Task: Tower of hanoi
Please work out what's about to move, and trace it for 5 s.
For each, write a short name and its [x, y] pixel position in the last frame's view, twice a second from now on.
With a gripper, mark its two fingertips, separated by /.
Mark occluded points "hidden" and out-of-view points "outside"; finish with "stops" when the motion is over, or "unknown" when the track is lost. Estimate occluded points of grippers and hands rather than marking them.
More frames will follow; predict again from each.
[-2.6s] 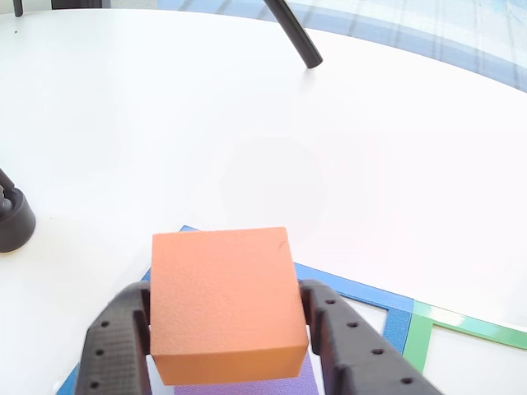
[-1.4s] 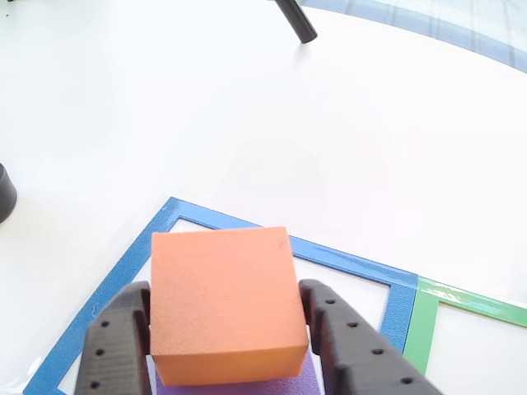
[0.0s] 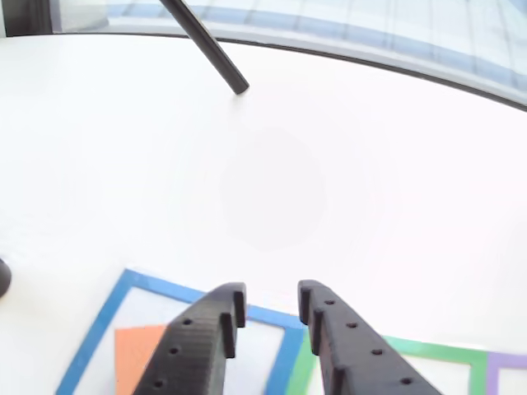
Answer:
orange cube: [153, 366] [56, 230] [31, 277] hidden hidden hidden hidden hidden hidden hidden hidden
small blue cube: hidden [400, 222] [301, 221] [262, 225] [238, 240] [232, 272] [228, 298] [230, 303] [246, 313] [259, 301] [259, 301]
green cube: hidden [382, 230] [291, 232] [254, 237] [229, 256] [221, 296] [214, 329] [214, 337] [230, 350] [256, 354] [287, 364]
black two-finger gripper: [239, 285]/[306, 281] [257, 286]/[306, 281] [257, 286]/[306, 281] [196, 284]/[306, 281] [141, 285]/[306, 281] [98, 290]/[306, 281] [67, 293]/[306, 281] [98, 288]/[306, 281] [156, 283]/[306, 281] [207, 282]/[308, 281] [207, 282]/[308, 281]

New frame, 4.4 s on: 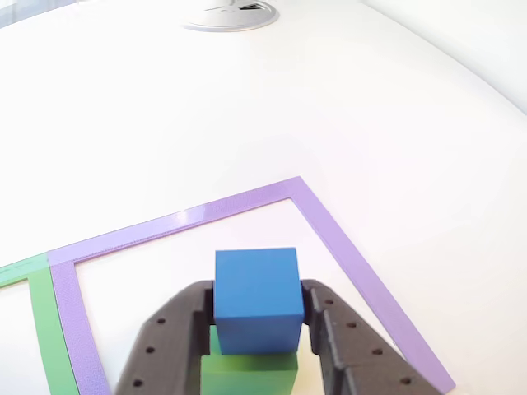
orange cube: hidden hidden [25, 271] [29, 283] [35, 298] [14, 315] hidden hidden hidden hidden [1, 363]
small blue cube: [259, 301] [259, 301] [259, 301] [259, 301] [259, 301] [259, 301] [259, 301] [259, 301] [256, 303] [253, 337] [223, 357]
green cube: [249, 352] [280, 362] [322, 260] [372, 266] [423, 306] [483, 344] [518, 347] [525, 335] [525, 321] [525, 334] [456, 346]
black two-finger gripper: [207, 282]/[308, 281] [207, 282]/[308, 281] [207, 282]/[308, 281] [207, 282]/[308, 281] [207, 282]/[308, 281] [207, 282]/[308, 281] [207, 282]/[308, 281] [207, 282]/[308, 281] [166, 283]/[307, 281] [124, 285]/[306, 281] [192, 284]/[306, 281]

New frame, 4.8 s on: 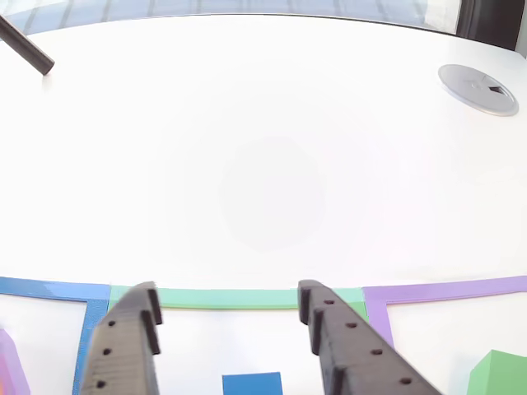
orange cube: [0, 390] [2, 323] hidden hidden hidden hidden hidden hidden hidden hidden hidden
small blue cube: [253, 393] [178, 304] [125, 290] [67, 300] [8, 362] hidden hidden hidden hidden hidden hidden
green cube: [506, 385] [380, 287] [289, 254] [213, 247] [185, 303] [185, 331] [198, 324] [208, 316] [206, 315] [230, 298] [244, 288]
black two-finger gripper: [149, 283]/[306, 281] [257, 286]/[306, 281] [250, 285]/[306, 281] [205, 286]/[306, 281] [77, 292]/[306, 281] [54, 296]/[306, 281] [54, 296]/[306, 281] [55, 295]/[306, 281] [82, 290]/[306, 281] [139, 285]/[310, 281] [173, 281]/[312, 281]

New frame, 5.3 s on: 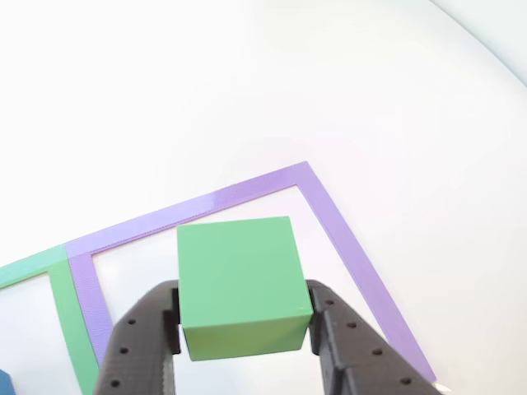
orange cube: hidden hidden [114, 238] hidden [196, 310] [212, 348] [228, 345] [236, 348] [237, 345] [236, 353] hidden
small blue cube: [2, 388] [116, 324] hidden [352, 301] [401, 360] hidden hidden hidden hidden hidden hidden
green cube: [244, 288] [244, 288] [244, 288] [244, 288] [244, 288] [244, 288] [244, 288] [244, 288] [244, 289] [242, 300] [231, 374]
black two-finger gripper: [173, 281]/[312, 281] [173, 281]/[312, 281] [173, 281]/[312, 281] [173, 281]/[312, 281] [173, 281]/[312, 281] [173, 281]/[312, 281] [173, 281]/[312, 281] [173, 281]/[312, 281] [172, 281]/[311, 281] [133, 284]/[307, 281] [137, 283]/[306, 281]

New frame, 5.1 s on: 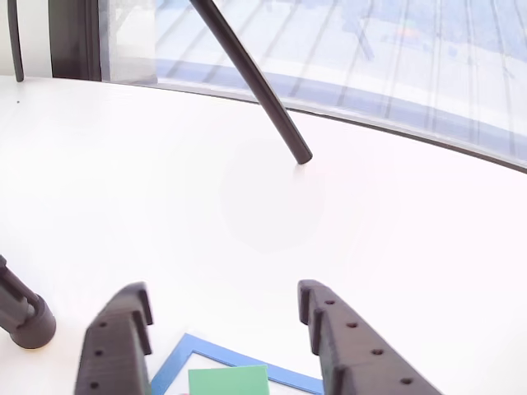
orange cube: hidden [151, 314] [89, 247] hidden hidden hidden hidden hidden hidden hidden hidden
small blue cube: hidden hidden [244, 253] [219, 275] [210, 304] [200, 334] [203, 336] [207, 324] [224, 304] [244, 314] [257, 316]
green cube: [229, 392] [143, 304] [80, 229] hidden hidden hidden hidden hidden hidden hidden hidden
black two-finger gripper: [140, 283]/[306, 281] [243, 284]/[306, 281] [257, 286]/[306, 281] [215, 287]/[306, 281] [146, 290]/[306, 281] [76, 293]/[306, 281] [63, 294]/[306, 281] [63, 294]/[306, 281] [93, 289]/[306, 281] [175, 282]/[306, 281] [205, 282]/[307, 281]

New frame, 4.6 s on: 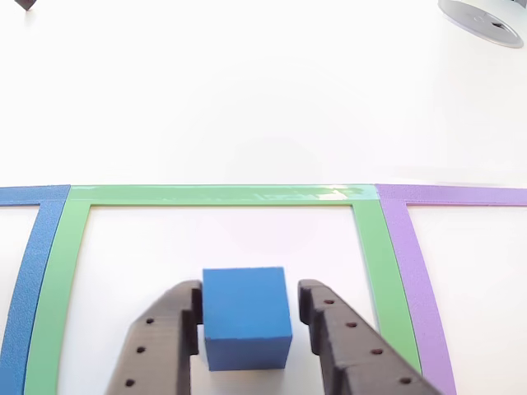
orange cube: hidden hidden hidden hidden [200, 271] [206, 313] [214, 384] hidden hidden hidden hidden
small blue cube: [247, 318] [259, 315] stops
green cube: hidden hidden hidden hidden [196, 253] [204, 293] [211, 366] [231, 360] [240, 355] [248, 351] [249, 355]
black two-finger gripper: [195, 281]/[306, 281] [207, 282]/[307, 281] [208, 282]/[307, 281] [208, 282]/[307, 281] [208, 282]/[307, 281] [208, 282]/[307, 281] [208, 282]/[307, 281] [208, 282]/[307, 281] [208, 282]/[307, 281] [208, 282]/[307, 281] [195, 282]/[307, 281]

